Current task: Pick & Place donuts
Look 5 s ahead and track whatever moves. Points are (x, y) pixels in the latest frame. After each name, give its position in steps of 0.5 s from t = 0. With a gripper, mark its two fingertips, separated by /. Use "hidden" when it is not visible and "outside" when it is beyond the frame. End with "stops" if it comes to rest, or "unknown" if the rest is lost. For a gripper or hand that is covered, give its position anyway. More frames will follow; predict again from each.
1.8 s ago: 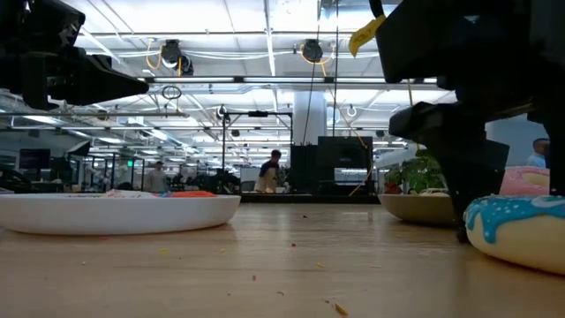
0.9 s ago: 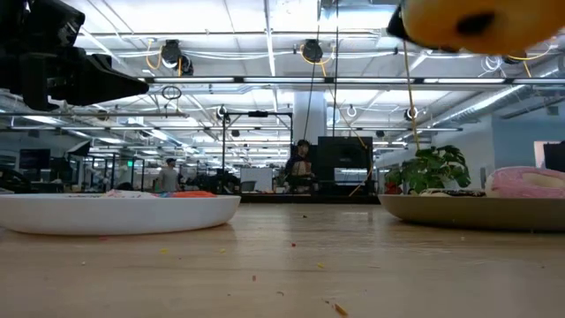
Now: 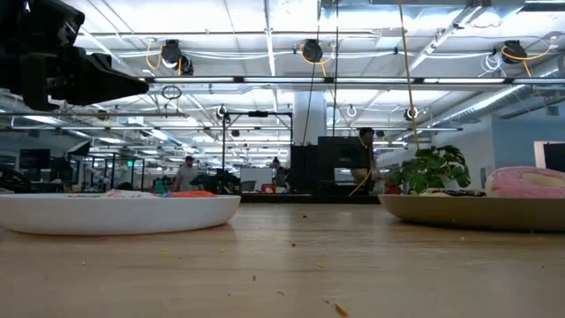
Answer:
blue frosted donut: hidden hidden (443, 162) (449, 177) (452, 185) (453, 188) stops
robot's left gripper: (152, 85)/(151, 86) (152, 85)/(151, 86) (151, 89)/(151, 89) (151, 90)/(151, 90) (151, 90)/(151, 90) (151, 90)/(151, 90) (151, 90)/(151, 90) (151, 90)/(151, 90) (146, 63)/(145, 63) (142, 24)/(141, 24) (137, 3)/(136, 2)
robot's right gripper: outside (448, 25)/(447, 26) (423, 155)/(423, 155) (420, 166)/(419, 166) (432, 192)/(432, 192) (436, 192)/(426, 192) (437, 180)/(422, 182) (425, 129)/(413, 137) (430, 16)/(425, 26) (462, 24)/(462, 24) (492, 3)/(492, 3)

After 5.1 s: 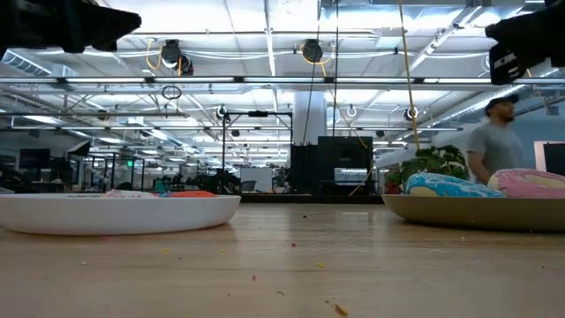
robot's left gripper: (142, 14)/(141, 14) (158, 47)/(158, 47) (151, 50)/(151, 50) (129, 59)/(129, 59) (130, 70)/(130, 70) (138, 84)/(138, 84) (142, 91)/(141, 91) (144, 84)/(141, 83) stops
robot's right gripper: (491, 13)/(491, 13) (480, 24)/(480, 24) (465, 44)/(465, 44) (461, 49)/(461, 49) (443, 79)/(443, 79) (437, 90)/(437, 90) (439, 82)/(439, 82) stops

